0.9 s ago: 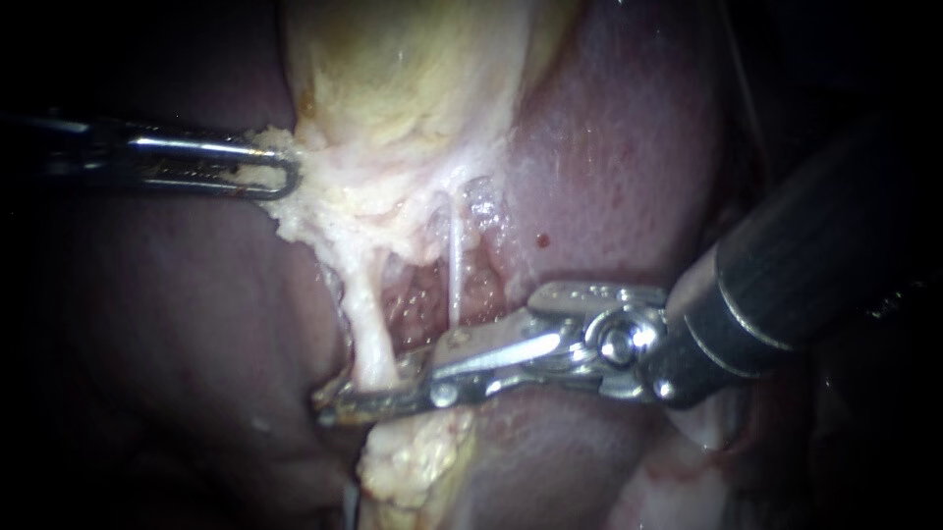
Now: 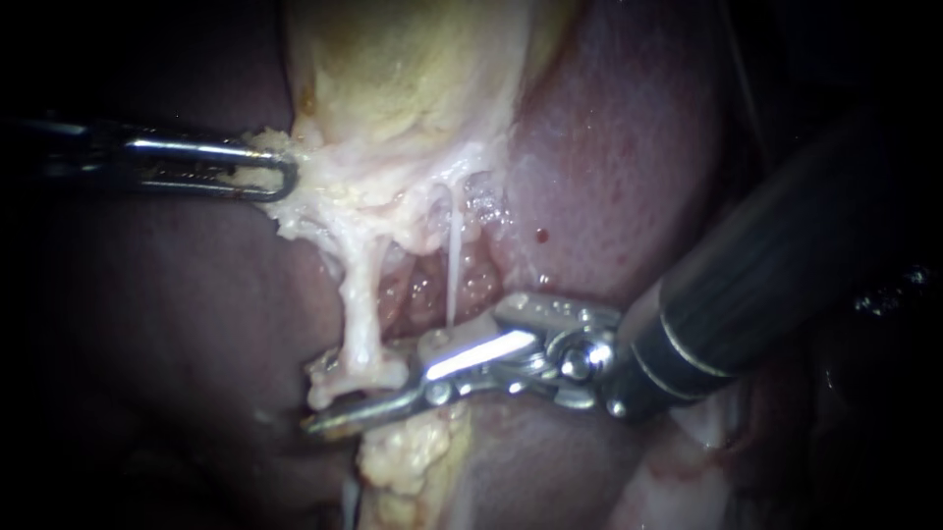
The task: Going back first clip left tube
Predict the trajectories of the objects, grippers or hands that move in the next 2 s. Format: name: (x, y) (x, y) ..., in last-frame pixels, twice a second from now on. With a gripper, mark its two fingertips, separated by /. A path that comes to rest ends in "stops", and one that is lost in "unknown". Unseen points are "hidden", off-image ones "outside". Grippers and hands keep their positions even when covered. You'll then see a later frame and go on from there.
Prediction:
white surgical clip: (358, 378) (372, 365) (380, 357) stops
right gripper: (309, 367)/(305, 427) (326, 335)/(320, 399) (372, 306)/(366, 376) (462, 280)/(461, 360) (553, 255)/(556, 344)

